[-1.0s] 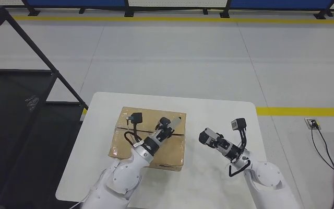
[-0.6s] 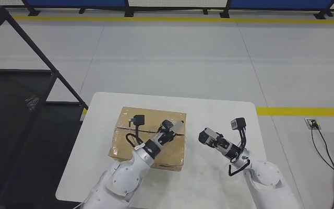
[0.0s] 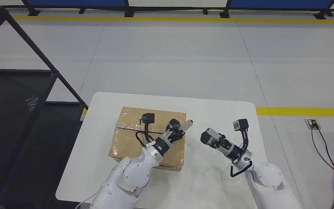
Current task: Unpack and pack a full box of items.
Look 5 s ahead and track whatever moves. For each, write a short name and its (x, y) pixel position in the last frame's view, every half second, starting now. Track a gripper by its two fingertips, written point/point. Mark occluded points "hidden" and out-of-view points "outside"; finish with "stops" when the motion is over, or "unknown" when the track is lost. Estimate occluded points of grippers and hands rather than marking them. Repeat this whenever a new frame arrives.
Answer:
brown cardboard box: (149, 138) (149, 138) (149, 138) (149, 138) (149, 138) (149, 138) (152, 138) (156, 138) stops
robot's left gripper: (176, 122)/(192, 121) (180, 122)/(197, 121) (169, 110)/(176, 108) (97, 116)/(84, 111) (95, 124)/(83, 117) (101, 130)/(94, 120) (111, 135)/(103, 125) (119, 136)/(112, 127) (106, 138)/(95, 128) (99, 141)/(86, 132) (99, 142)/(85, 133)
robot's right gripper: (209, 129)/(203, 134) (212, 129)/(205, 135) (210, 127)/(203, 131) (195, 117)/(190, 127) (172, 120)/(175, 133) (169, 121)/(173, 136) (156, 120)/(162, 134) (148, 118)/(155, 133) (134, 117)/(144, 131) (123, 116)/(134, 131) (114, 119)/(125, 133)

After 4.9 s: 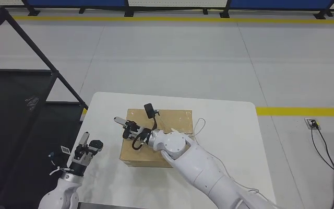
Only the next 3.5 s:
robot's left gripper: (99, 142)/(85, 133) (102, 140)/(90, 130) (107, 136)/(96, 126) (109, 135)/(99, 125) (110, 135)/(101, 125) (111, 135)/(102, 125) (112, 134)/(104, 124) (114, 135)/(107, 125)
robot's right gripper: (116, 117)/(126, 132) (117, 118)/(128, 132) (134, 116)/(143, 130) (158, 115)/(165, 130) (181, 113)/(183, 130) (195, 116)/(193, 132) (200, 118)/(196, 135) (195, 121)/(193, 138)

